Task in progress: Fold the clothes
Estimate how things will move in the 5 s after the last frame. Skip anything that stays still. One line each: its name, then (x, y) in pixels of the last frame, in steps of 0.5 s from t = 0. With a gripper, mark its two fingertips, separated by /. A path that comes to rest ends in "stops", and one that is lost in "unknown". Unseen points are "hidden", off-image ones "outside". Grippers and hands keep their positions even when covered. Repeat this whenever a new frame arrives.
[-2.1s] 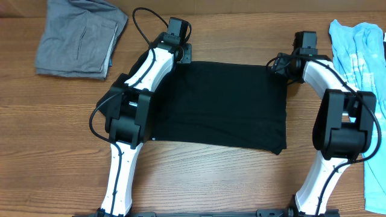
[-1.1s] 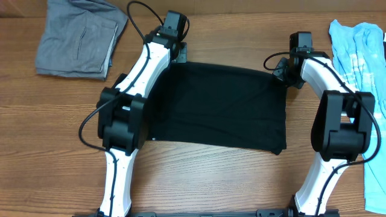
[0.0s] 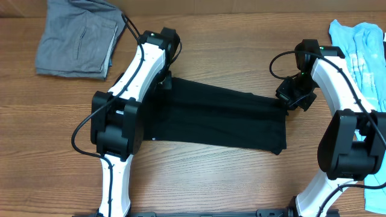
robot's left gripper: (147, 92)/(152, 92) (139, 103)/(153, 104) (133, 94)/(161, 97) (152, 71)/(180, 72) (156, 74)/(178, 78) (159, 82)/(180, 86) (160, 81)/(174, 85) (163, 85)/(166, 86) (153, 86)/(153, 86) (133, 95)/(133, 95) (130, 111)/(130, 111)
robot's right gripper: (284, 109)/(284, 109) (273, 116)/(287, 124) (267, 111)/(292, 125) (266, 109)/(292, 123) (266, 110)/(291, 124) (266, 110)/(291, 124) (266, 110)/(291, 124) (266, 110)/(291, 123) (265, 110)/(289, 122) (260, 110)/(286, 122) (260, 111)/(286, 123)

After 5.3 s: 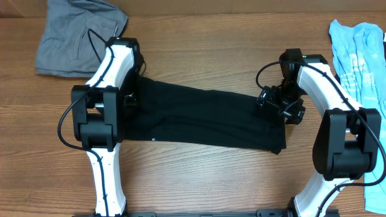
black shirt: (191, 114) (191, 114) (191, 114) (191, 115) (176, 120) (161, 124) (157, 125) (157, 126) (164, 125) (180, 123) (180, 122)
robot's left gripper: (114, 121)/(119, 121) (101, 115)/(130, 115) (152, 84)/(152, 84) (152, 113)/(152, 112) (130, 122)/(131, 122) (101, 119)/(106, 116) (87, 113)/(115, 97) (93, 119)/(120, 104) stops
robot's right gripper: (260, 111)/(286, 123) (261, 112)/(281, 122) (268, 113)/(268, 113) (254, 127)/(256, 127) (271, 130)/(271, 130) (274, 121)/(277, 122) (255, 118)/(281, 130) (232, 132)/(252, 143) (238, 145)/(238, 145) (280, 130)/(280, 130) (255, 120)/(256, 120)

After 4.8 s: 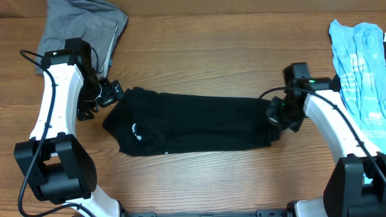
black shirt: (185, 122) (173, 122) stops
robot's right gripper: (271, 125)/(271, 125) (228, 119)/(229, 119) (204, 124)/(213, 126) (212, 112)/(234, 120) (214, 110)/(232, 117) (215, 111)/(229, 116) (212, 113)/(226, 117) (219, 102)/(235, 105) (214, 108)/(228, 112) (218, 111)/(220, 112) (191, 105)/(193, 106)

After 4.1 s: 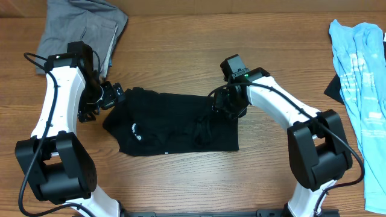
robot's right gripper: (214, 110)/(227, 113) (216, 112)/(218, 112) (177, 106)/(185, 108) (190, 103)/(215, 110) (187, 133)/(207, 134) (188, 144)/(188, 144) (182, 143)/(195, 144) (189, 110)/(192, 111) (191, 108)/(191, 108) (199, 113)/(202, 114) (173, 148)/(175, 148)

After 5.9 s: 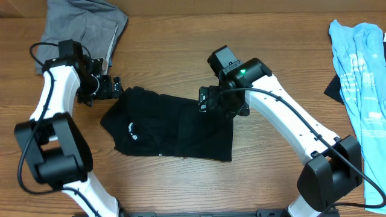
black shirt: (169, 125) (169, 125) (179, 128) (167, 122) (152, 112) (173, 113) (180, 112) (179, 110) (179, 110) (179, 110) (182, 114)
robot's left gripper: (99, 98)/(124, 93) (123, 110)/(139, 107) (138, 123)/(149, 121) (134, 116)/(135, 116) (121, 89)/(122, 89) (177, 91)/(182, 90) (171, 87)/(202, 86) (148, 86)/(175, 82) (183, 111)/(210, 114) (188, 121)/(209, 124) (196, 127)/(220, 134)
robot's right gripper: (203, 110)/(232, 112) (205, 116)/(234, 118) (205, 115)/(234, 117) (206, 118)/(235, 119) (206, 121)/(233, 122) (201, 121)/(226, 123) (240, 101)/(265, 111) (239, 101)/(264, 111) (239, 101)/(264, 110) (239, 99)/(263, 109) (240, 96)/(264, 106)

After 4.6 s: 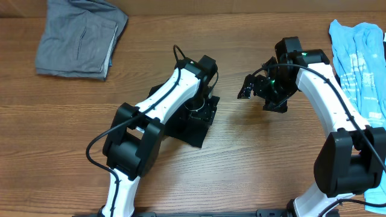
black shirt: (179, 110) (183, 115) (183, 115) (183, 115) (183, 115) (184, 115) (187, 116) (191, 116) stops
robot's left gripper: (190, 122)/(209, 125) (194, 127)/(221, 134) (181, 105)/(213, 111) (84, 109)/(113, 91) (89, 122)/(116, 105) (89, 122)/(117, 104) (89, 122)/(117, 104) (89, 122)/(117, 105) (93, 120)/(121, 103) stops
robot's right gripper: (239, 99)/(263, 109) (246, 94)/(270, 105) (251, 91)/(272, 105) (194, 105)/(215, 107) (187, 103)/(201, 105) (214, 110)/(214, 110) (228, 131)/(238, 132) (223, 115)/(246, 119) (193, 129)/(209, 127) (191, 146)/(207, 144) (191, 137)/(213, 133)

